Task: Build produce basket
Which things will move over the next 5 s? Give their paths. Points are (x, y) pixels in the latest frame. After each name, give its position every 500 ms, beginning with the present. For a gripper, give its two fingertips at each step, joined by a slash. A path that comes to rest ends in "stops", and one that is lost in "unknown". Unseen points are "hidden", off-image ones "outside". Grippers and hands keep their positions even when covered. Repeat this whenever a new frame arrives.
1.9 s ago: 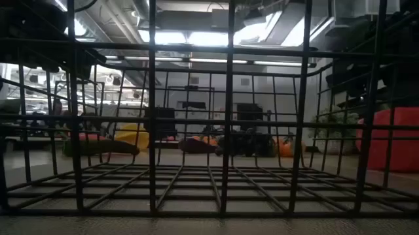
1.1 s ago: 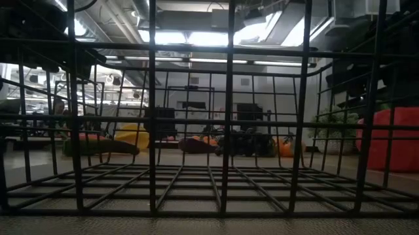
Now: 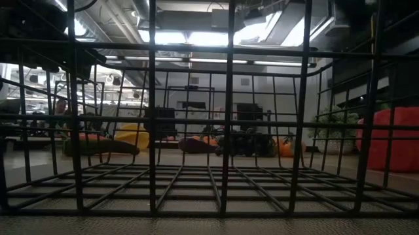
orange tangerine cluster with leaves: (287, 147) (287, 147) (287, 147) (287, 147) (288, 147) (290, 146) (292, 141) (274, 107) (242, 53) (211, 0) hidden
left gripper: (85, 78)/(105, 60) (85, 78)/(105, 60) (85, 78)/(105, 60) (85, 78)/(105, 60) (85, 78)/(105, 60) (85, 78)/(105, 60) (85, 78)/(105, 60) (85, 78)/(105, 60) (85, 78)/(105, 60) (85, 78)/(105, 60) (76, 59)/(99, 47)
right gripper: (327, 82)/(346, 93) (307, 80)/(321, 84) (290, 86)/(301, 84) (290, 126)/(299, 125) (289, 140)/(298, 139) (290, 140)/(297, 140) (291, 135)/(298, 135) outside outside outside outside

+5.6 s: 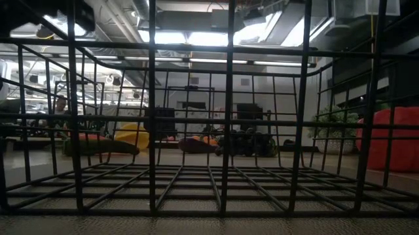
orange tangerine cluster with leaves: hidden hidden hidden hidden (238, 0) (227, 0) (226, 0) (223, 2) (201, 14) (160, 36) (133, 136)
left gripper: (64, 37)/(92, 31) outside outside outside outside (167, 14)/(203, 4) (169, 16)/(203, 6) (169, 20)/(199, 10) (158, 27)/(181, 19) (139, 36)/(159, 33) (130, 41)/(164, 37)

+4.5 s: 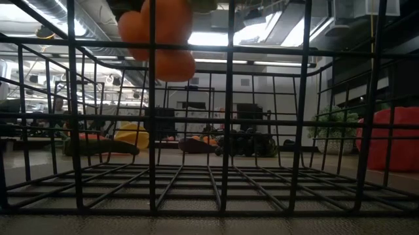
orange tangerine cluster with leaves: (160, 36) (133, 136) (137, 148) stops
red bell pepper: (395, 140) (395, 140) (395, 140) (395, 140) (389, 126) (376, 92) (362, 59) hidden hidden hidden hidden
left gripper: (139, 36)/(159, 33) (130, 41)/(164, 37) (133, 40)/(175, 35) (132, 39)/(174, 35) (132, 39)/(174, 35) outside outside outside outside outside outside
right gripper: outside (372, 36)/(396, 33) (355, 23)/(401, 23) (354, 45)/(406, 48) (354, 75)/(405, 74) (346, 59)/(394, 55) (339, 42)/(383, 35) outside outside outside outside

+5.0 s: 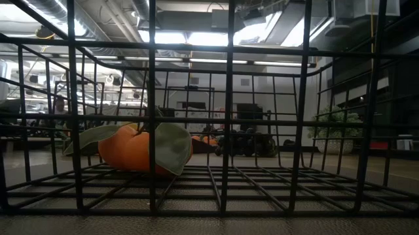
red bell pepper: hidden hidden hidden hidden hidden (178, 114) (130, 117) (93, 120) stops

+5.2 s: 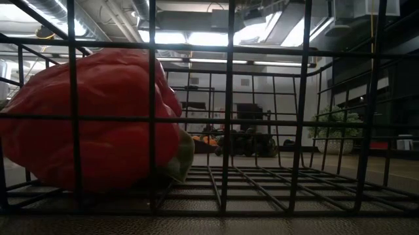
green mango: hidden hidden hidden (172, 23) (276, 123) (310, 131) (302, 133) stops

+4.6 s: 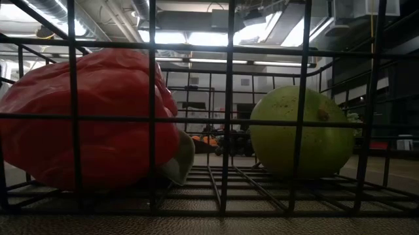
yellow pear-like fruit: hidden hidden (316, 0) hidden hidden (290, 117) (244, 130) (251, 132) stops
left gripper: outside outside outside outside outside outside (92, 0)/(125, 19) (126, 67)/(151, 65) (111, 98)/(139, 97) (112, 112)/(140, 111) (117, 130)/(143, 129)

